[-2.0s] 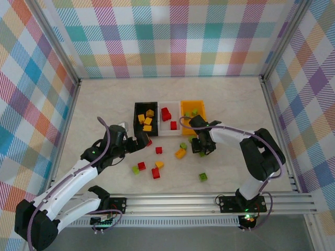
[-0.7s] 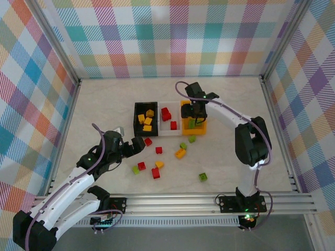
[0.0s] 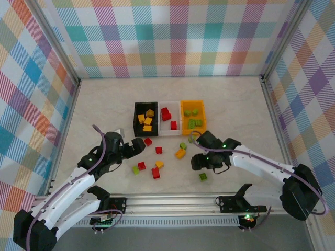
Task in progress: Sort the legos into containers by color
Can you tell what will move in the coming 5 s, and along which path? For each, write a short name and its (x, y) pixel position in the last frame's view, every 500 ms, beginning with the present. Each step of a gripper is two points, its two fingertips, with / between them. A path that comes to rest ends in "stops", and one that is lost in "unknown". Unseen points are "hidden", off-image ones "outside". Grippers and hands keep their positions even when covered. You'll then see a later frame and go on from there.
green lego brick: (203, 177) (203, 177) hidden hidden (188, 121) hidden (186, 116) stops
green lego brick: (136, 170) (136, 170) (136, 170) (136, 170) (136, 170) (136, 170) (136, 170) hidden hidden (133, 170) (154, 151)
robot's left gripper: (127, 150)/(142, 143) (128, 151)/(143, 144) (128, 151)/(143, 144) (128, 151)/(143, 144) (128, 150)/(143, 143) (129, 143)/(144, 137) (133, 153)/(147, 151) (127, 172)/(138, 168) (130, 172)/(138, 169) (129, 170)/(135, 168) (136, 158)/(139, 157)
robot's right gripper: (195, 165)/(208, 164) (197, 179)/(208, 177) (194, 169)/(200, 168) (190, 121)/(196, 121) (183, 115)/(195, 116) (183, 125)/(195, 125) (190, 147)/(202, 147) (190, 146)/(201, 147) (191, 147)/(202, 147) (191, 146)/(202, 147) (193, 145)/(205, 145)

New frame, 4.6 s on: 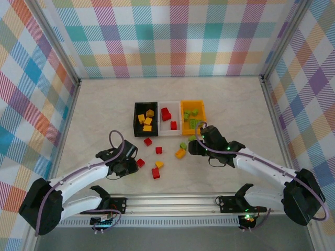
green lego brick: (133, 170) (159, 147) (184, 123) (194, 113) (195, 113) (195, 113) (195, 113) (195, 113) (195, 113) (195, 113) hidden
robot's left gripper: (129, 170)/(134, 168) (144, 147)/(147, 146) (188, 109)/(191, 109) (186, 110)/(196, 110) (164, 117)/(182, 117) (135, 148)/(152, 144) (131, 152)/(148, 147) (130, 151)/(147, 146) (127, 153)/(143, 148) (127, 155)/(143, 149) (124, 156)/(141, 150)
robot's right gripper: (191, 146)/(203, 147) (194, 145)/(206, 146) (196, 146)/(207, 147) (197, 146)/(209, 147) (188, 150)/(201, 150) (176, 152)/(189, 150) (176, 154)/(184, 153) (176, 147)/(181, 146) (173, 152)/(186, 149) (180, 155)/(186, 154) (161, 130)/(167, 129)

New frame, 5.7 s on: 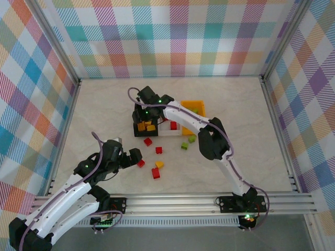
red lego brick: (140, 163) hidden hidden hidden hidden hidden hidden hidden (165, 128) stops
red lego brick: (159, 150) (159, 150) (159, 150) (159, 150) (159, 150) (159, 150) (159, 150) hidden hidden hidden (167, 122)
robot's left gripper: (122, 160)/(138, 154) (124, 160)/(140, 156) (132, 164)/(146, 162) (133, 163)/(141, 163) (153, 135)/(160, 135) (164, 118)/(174, 118) (157, 126)/(172, 126) (149, 149)/(163, 149) (156, 149)/(162, 149) (168, 117)/(173, 117) (166, 117)/(176, 117)
robot's right gripper: (136, 120)/(146, 117) (147, 122)/(158, 119) (164, 136)/(175, 134) (169, 134)/(180, 132) (175, 140)/(187, 139) (180, 145)/(192, 144) (181, 144)/(193, 143) (182, 143)/(194, 142) (183, 142)/(196, 141) (185, 143)/(198, 143) (186, 142)/(199, 142)

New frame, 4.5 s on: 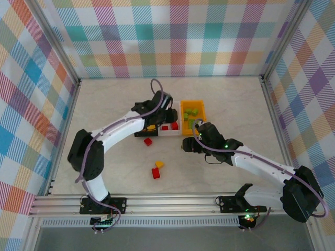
green lego brick: (184, 146) (184, 146) (184, 146) hidden hidden hidden hidden (191, 119) (191, 117) stops
robot's left gripper: (168, 117)/(174, 116) (166, 117)/(176, 117) (163, 122)/(177, 122) (141, 147)/(158, 145) (133, 152)/(150, 149) (131, 152)/(148, 148) (130, 152)/(147, 148) (130, 153)/(147, 149) (148, 160)/(164, 162) (154, 162)/(165, 166) (154, 159)/(161, 162)
robot's right gripper: (185, 143)/(198, 143) (186, 142)/(199, 142) (186, 143)/(199, 143) (182, 147)/(195, 147) (180, 143)/(190, 144) (185, 141)/(191, 141) (188, 114)/(193, 115) (185, 112)/(197, 113) (189, 122)/(201, 123) (191, 124)/(203, 126) (192, 126)/(204, 127)

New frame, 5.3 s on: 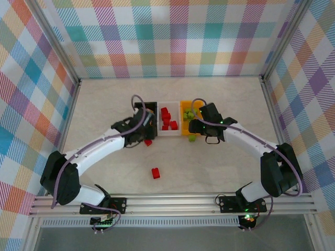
green lego brick: (192, 138) (192, 138) (192, 138) (192, 138) hidden hidden hidden (191, 123) hidden (191, 123) (191, 123)
robot's left gripper: (145, 132)/(152, 132) (143, 114)/(150, 113) (143, 112)/(158, 110) (140, 136)/(156, 134) (133, 151)/(148, 147) (132, 151)/(148, 146) (132, 151)/(148, 145) (135, 155)/(151, 150) (149, 170)/(163, 172) (155, 172)/(163, 173) (156, 169)/(161, 170)
robot's right gripper: (192, 127)/(205, 129) (194, 127)/(206, 129) (194, 128)/(206, 130) (189, 136)/(201, 137) (185, 140)/(197, 139) (189, 140)/(195, 140) (192, 122)/(197, 122) (186, 115)/(197, 116) (190, 123)/(202, 124) (193, 128)/(205, 129) (194, 129)/(206, 130)

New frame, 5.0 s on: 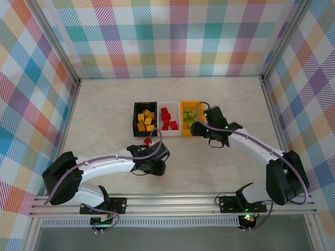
red lego brick: (148, 142) hidden (148, 142) (148, 142) (148, 142) hidden hidden hidden hidden hidden (172, 122)
robot's left gripper: (156, 169)/(161, 170) (165, 124)/(170, 124) (169, 112)/(177, 111) (161, 115)/(174, 114) (145, 145)/(158, 143) (141, 144)/(152, 142) (142, 142)/(152, 141) (145, 142)/(152, 141) (165, 117)/(172, 117) (167, 114)/(176, 113) (157, 114)/(175, 112)
robot's right gripper: (194, 129)/(206, 131) (196, 130)/(209, 132) (197, 129)/(209, 131) (197, 129)/(210, 131) (197, 130)/(210, 132) (197, 130)/(210, 132) (197, 130)/(210, 132) (197, 130)/(210, 132) (197, 130)/(210, 132) (197, 130)/(210, 132) (197, 128)/(214, 131)

